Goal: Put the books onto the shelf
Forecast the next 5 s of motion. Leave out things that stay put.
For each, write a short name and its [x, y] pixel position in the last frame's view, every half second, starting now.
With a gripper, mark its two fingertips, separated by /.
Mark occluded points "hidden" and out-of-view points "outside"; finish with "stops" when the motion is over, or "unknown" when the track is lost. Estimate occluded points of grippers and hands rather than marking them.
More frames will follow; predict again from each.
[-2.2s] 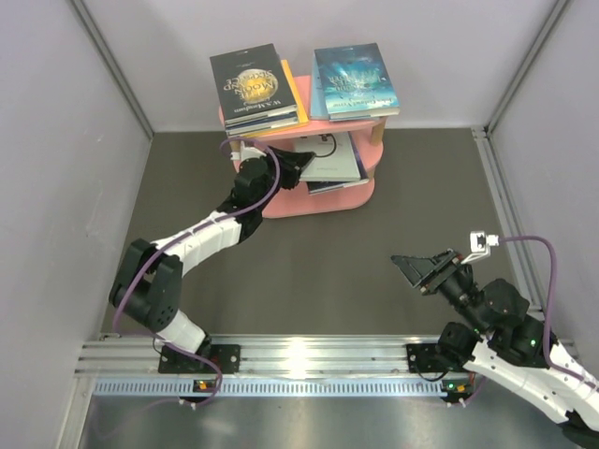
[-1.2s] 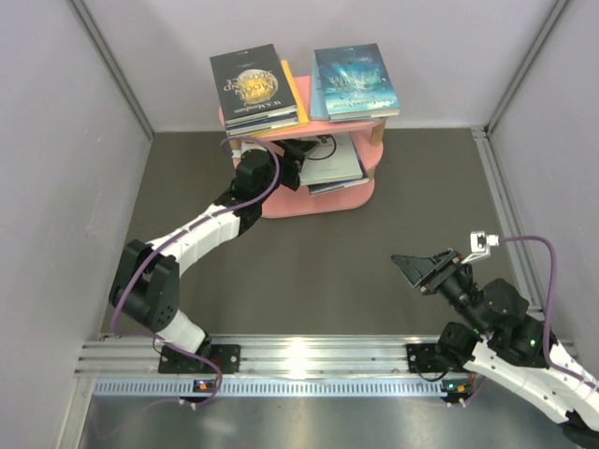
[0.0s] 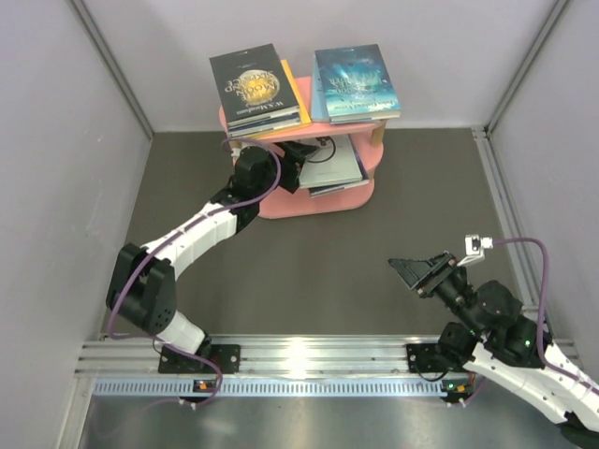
pale grey book with black lettering: [327, 157] [324, 159] [322, 160] [327, 159] [332, 157] [334, 156] [337, 154] stops
dark purple book: [332, 165] [334, 163] [335, 162] [340, 159] stops
robot's left gripper: [308, 172]/[317, 150] [305, 187]/[310, 180] [306, 183]/[310, 177] [319, 173]/[322, 167] [306, 192]/[315, 177] [304, 192]/[310, 182] [314, 181]/[316, 178] [328, 183]/[330, 181] [313, 194]/[330, 175] [233, 217]/[260, 204] [196, 252]/[228, 242]
robot's right gripper: [389, 259]/[395, 261] [388, 260]/[394, 262] [389, 260]/[393, 262] [388, 260]/[392, 262] [387, 262]/[391, 263] [387, 262]/[391, 263] [387, 262]/[391, 263] [387, 262]/[391, 263] [387, 262]/[391, 264] [386, 263]/[392, 264] [378, 269]/[386, 269]

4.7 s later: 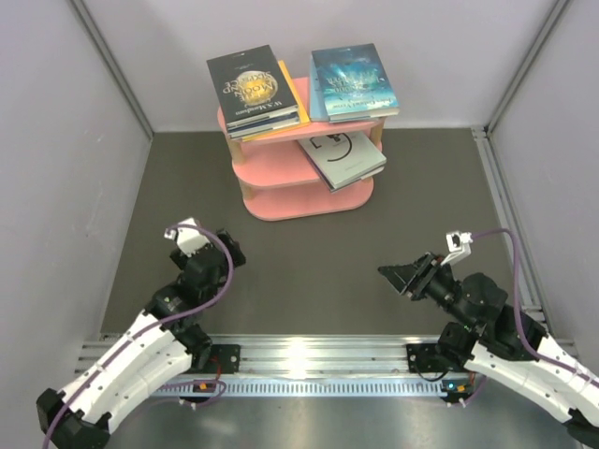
robot's left gripper: [205, 256]/[235, 243] [191, 247]/[222, 238] [177, 236]/[207, 225] [187, 222]/[216, 214] stops
robot's right gripper: [379, 267]/[386, 268] [375, 270]/[389, 270] [370, 272]/[392, 268] [361, 260]/[388, 259] [394, 237]/[428, 243] [437, 231]/[470, 240] [434, 216]/[466, 223] [432, 212]/[464, 217] [421, 205]/[453, 206] stops

